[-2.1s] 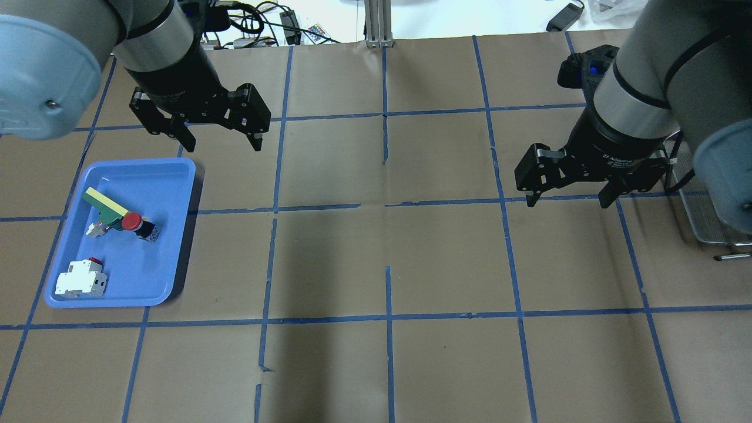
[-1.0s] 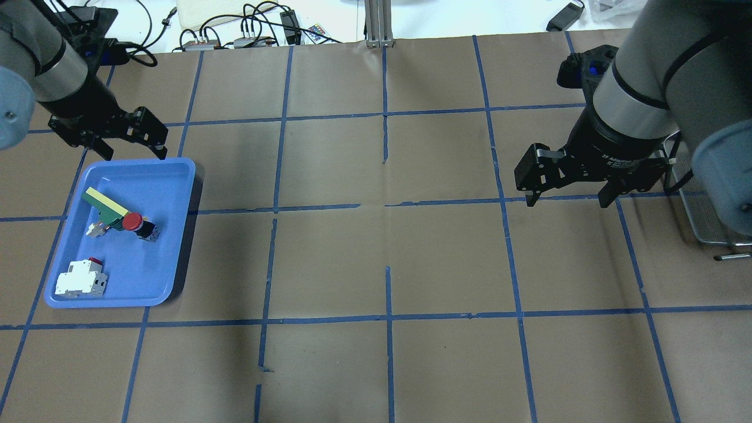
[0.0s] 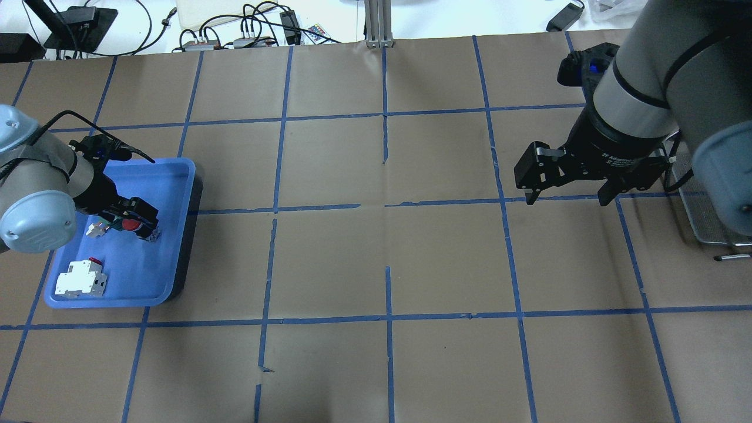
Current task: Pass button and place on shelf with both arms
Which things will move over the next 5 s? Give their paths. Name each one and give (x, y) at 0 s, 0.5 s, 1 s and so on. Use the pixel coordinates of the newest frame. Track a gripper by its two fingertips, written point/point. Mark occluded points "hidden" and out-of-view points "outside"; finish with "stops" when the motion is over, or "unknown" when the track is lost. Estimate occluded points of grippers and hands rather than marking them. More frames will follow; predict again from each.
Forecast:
red push button: (140, 227) (137, 224) (135, 221) (169, 206) (241, 180) (335, 157) (396, 153) (445, 158) (467, 145) (472, 131) (485, 134)
robot's left gripper: (124, 220)/(162, 225) (131, 224)/(164, 229) (139, 224)/(155, 226) (152, 206)/(169, 209) (240, 178)/(255, 177) (324, 155)/(338, 146) (388, 151)/(403, 140) (435, 161)/(452, 149) (453, 144)/(471, 129) (456, 129)/(474, 112) (467, 132)/(487, 116)
robot's right gripper: (533, 199)/(602, 199) (533, 199)/(602, 200) (533, 200)/(602, 200) (532, 196)/(602, 196) (510, 199)/(576, 199) (510, 187)/(562, 166) (518, 177)/(546, 138) (515, 170)/(530, 119) (515, 180)/(525, 127) (516, 185)/(527, 128) (508, 176)/(519, 116)

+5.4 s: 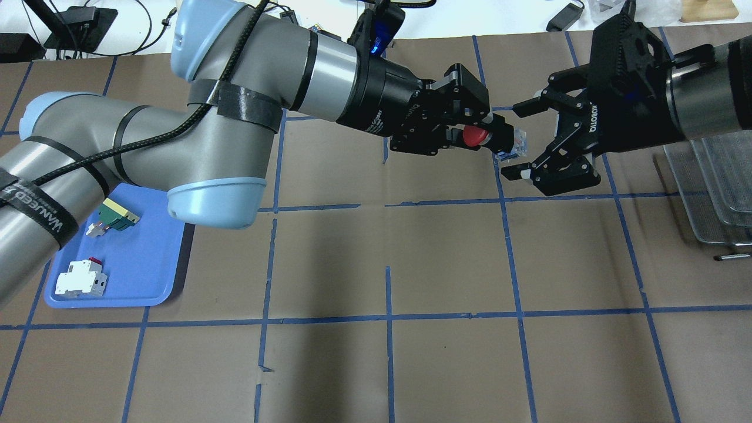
red push button: (493, 136) (497, 135) (498, 132) (501, 129) (513, 129) (525, 129) (554, 128) (639, 121) (724, 114) (748, 126) (750, 139)
robot's left gripper: (478, 139)/(498, 123) (480, 138)/(502, 122) (481, 137)/(503, 121) (481, 136)/(503, 120) (468, 140)/(505, 113) (446, 131)/(495, 96) (388, 124)/(439, 98) (257, 137)/(309, 111) (185, 152)/(243, 135) (169, 162)/(228, 154) (151, 162)/(211, 155)
robot's right gripper: (502, 173)/(513, 113) (500, 175)/(510, 116) (496, 160)/(502, 128) (496, 155)/(501, 128) (497, 154)/(502, 128) (503, 154)/(508, 128) (552, 149)/(558, 126) (660, 128)/(670, 110) (738, 135)/outside outside outside

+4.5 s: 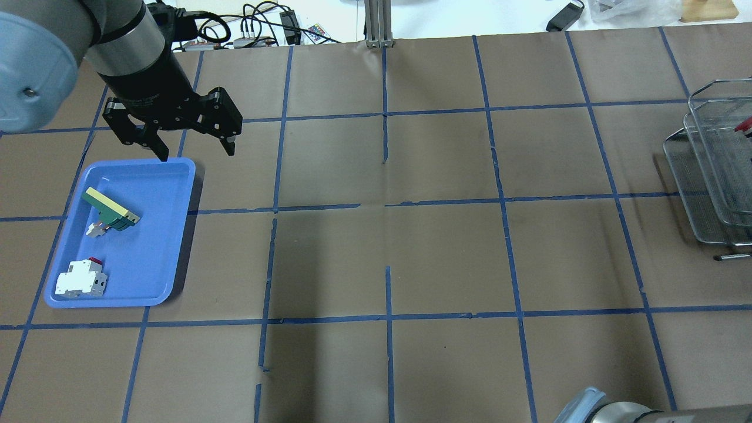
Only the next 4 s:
red push button: (750, 127) (750, 141) (751, 146) (751, 146) (751, 146) hidden hidden hidden hidden
robot's left gripper: (167, 162)/(226, 154) (151, 162)/(210, 155) (146, 164)/(206, 157) (148, 161)/(208, 152) (151, 157)/(210, 147) stops
robot's right gripper: outside outside outside outside (721, 142)/outside (588, 164)/(657, 161) (526, 201)/(598, 192) (530, 203)/(602, 196) (545, 199)/(617, 195)

